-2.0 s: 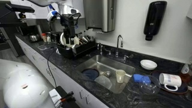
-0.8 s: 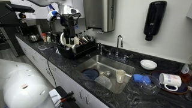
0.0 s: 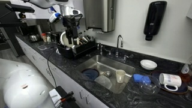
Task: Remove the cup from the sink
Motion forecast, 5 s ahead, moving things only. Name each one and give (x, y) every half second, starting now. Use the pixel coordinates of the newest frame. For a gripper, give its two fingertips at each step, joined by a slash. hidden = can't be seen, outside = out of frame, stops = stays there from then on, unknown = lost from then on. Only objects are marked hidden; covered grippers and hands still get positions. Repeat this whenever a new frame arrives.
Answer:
gripper: (76, 45)/(71, 44) (83, 49)/(78, 48) (87, 56)/(81, 55) (96, 61)/(89, 59) (103, 65)/(95, 63) (112, 72)/(103, 69) (115, 82)/(106, 78) (115, 82)/(106, 78) (114, 79)/(105, 76) (119, 78)/(110, 76) (123, 77)/(114, 77)

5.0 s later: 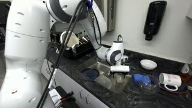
cream mug: (120, 76) (120, 76) (120, 76) (120, 76) (119, 77) (120, 76) (121, 74) (125, 72) (131, 76) (137, 83) (140, 87)
clear glass bowl: (149, 85) (149, 85) (149, 85) (149, 85) (149, 85) (149, 85) (149, 85) (149, 85) (151, 86) (155, 88) (160, 91)
gripper: (123, 77)/(114, 77) (124, 78)/(114, 79) (122, 80)/(117, 81) (120, 81)/(119, 81) (121, 80)/(119, 80) (121, 79)/(119, 79) (122, 76)/(121, 76) (126, 74)/(124, 74) (132, 77)/(130, 76) (139, 89)/(136, 88) (143, 93)/(135, 90)

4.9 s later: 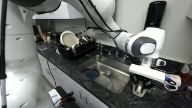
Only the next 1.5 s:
gripper: (142, 92)/(137, 90) (145, 90)/(131, 85) (145, 82)/(129, 77) (136, 65)/(122, 64)

